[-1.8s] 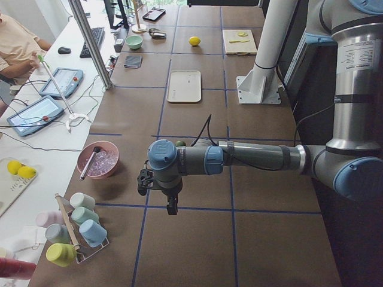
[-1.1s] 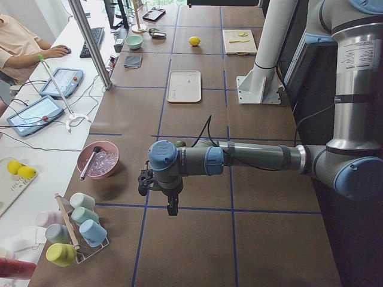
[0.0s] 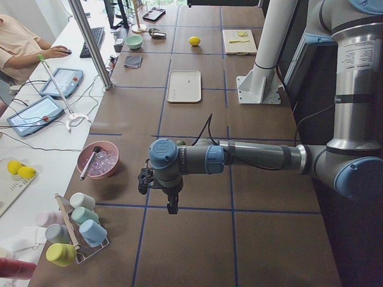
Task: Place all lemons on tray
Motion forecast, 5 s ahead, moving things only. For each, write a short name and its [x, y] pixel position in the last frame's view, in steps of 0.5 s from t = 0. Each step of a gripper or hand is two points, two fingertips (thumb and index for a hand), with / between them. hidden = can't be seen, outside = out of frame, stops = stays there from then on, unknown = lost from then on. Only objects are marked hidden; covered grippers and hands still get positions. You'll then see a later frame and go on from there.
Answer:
person's hand: [64, 48]/[71, 51] [63, 48]/[70, 51] [63, 48]/[70, 51] [59, 46]/[66, 50] [54, 44]/[59, 48] [51, 42]/[56, 47] stops
robot's right gripper: [191, 9]/[191, 4] [191, 9]/[191, 4] [191, 9]/[190, 5] [190, 12]/[189, 8] [190, 22]/[189, 18] [192, 36]/[192, 30] [194, 41]/[193, 35] [196, 44]/[195, 37] [197, 46]/[196, 39] stops

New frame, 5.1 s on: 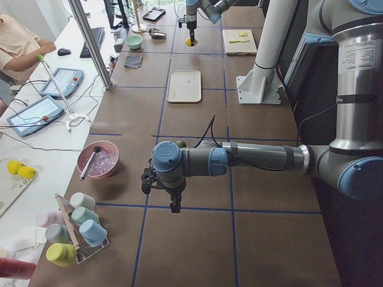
yellow lemon: [191, 42] [188, 52] [186, 62] [183, 72] stops
robot's left gripper: [178, 208]/[180, 186] [178, 208]/[180, 186] [179, 207]/[180, 186] [180, 208]/[181, 186] [180, 207]/[181, 185] [180, 206]/[181, 185] [178, 201]/[181, 179] [181, 173]/[182, 154] [186, 153]/[182, 137] [186, 144]/[176, 132] [186, 144]/[173, 136]
robot's right gripper: [193, 47]/[193, 43] [188, 61]/[188, 57] [183, 74]/[185, 70] [184, 78]/[186, 73] [184, 80]/[187, 75] [184, 79]/[187, 73] [182, 62]/[186, 57] [183, 40]/[185, 36] [186, 33]/[186, 28] stops

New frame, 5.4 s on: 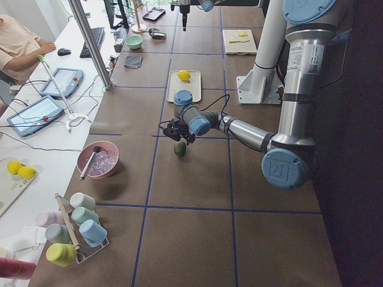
green lemon: [180, 149] [180, 149] [180, 149] [180, 149] [180, 149] [180, 149] [180, 149] [179, 131] [179, 111] [180, 97] [183, 91]
person's hand: [51, 42]/[56, 47] [51, 42]/[56, 47] [51, 42]/[56, 47] [51, 42]/[56, 47] [51, 42]/[56, 47] [51, 42]/[56, 47] [51, 42]/[56, 47] [51, 42]/[56, 47] [51, 42]/[56, 47] [40, 37]/[45, 39] [13, 21]/[18, 18]
robot's left gripper: [188, 145]/[174, 137] [189, 146]/[175, 139] [189, 150]/[175, 143] [189, 151]/[175, 145] [188, 153]/[174, 147] [188, 152]/[173, 146] [186, 152]/[174, 146] [185, 143]/[175, 137] [181, 115]/[175, 107] [180, 101]/[179, 93] [182, 95]/[183, 88]

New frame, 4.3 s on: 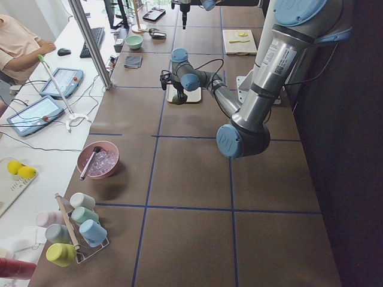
green lemon: [179, 99] [182, 93] [184, 89] stops
person's hand: [51, 42]/[56, 47] [23, 27]/[28, 26] [4, 17]/[10, 12] [5, 18]/[10, 14] [4, 17]/[9, 14] [3, 15]/[7, 11] [2, 14]/[5, 10] [6, 17]/[10, 13] [10, 19]/[14, 17] [15, 23]/[20, 21] [34, 33]/[40, 33]
robot's left gripper: [181, 105]/[179, 96] [180, 97]/[181, 89] [184, 93]/[185, 85] [183, 93]/[185, 86] [184, 94]/[186, 87] [182, 93]/[185, 83] [177, 102]/[181, 91] [163, 141]/[171, 129] [153, 177]/[163, 162] [162, 190]/[170, 170] [165, 199]/[173, 179]
robot's right gripper: [185, 31]/[185, 24] [186, 30]/[186, 24] [187, 30]/[187, 24] [188, 29]/[187, 23] [188, 29]/[188, 23] [188, 29]/[187, 23] [189, 26]/[189, 20] [191, 20]/[190, 15] [190, 18]/[190, 13] [190, 17]/[190, 11] [191, 15]/[191, 10]

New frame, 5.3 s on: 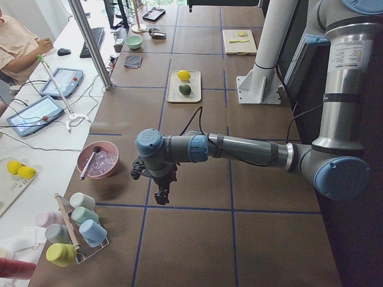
robot's left gripper: [167, 202]/[174, 182] [169, 205]/[175, 185] [169, 204]/[174, 183] [170, 205]/[175, 184] [175, 207]/[178, 186] [175, 204]/[179, 183] [178, 206]/[181, 185] stops

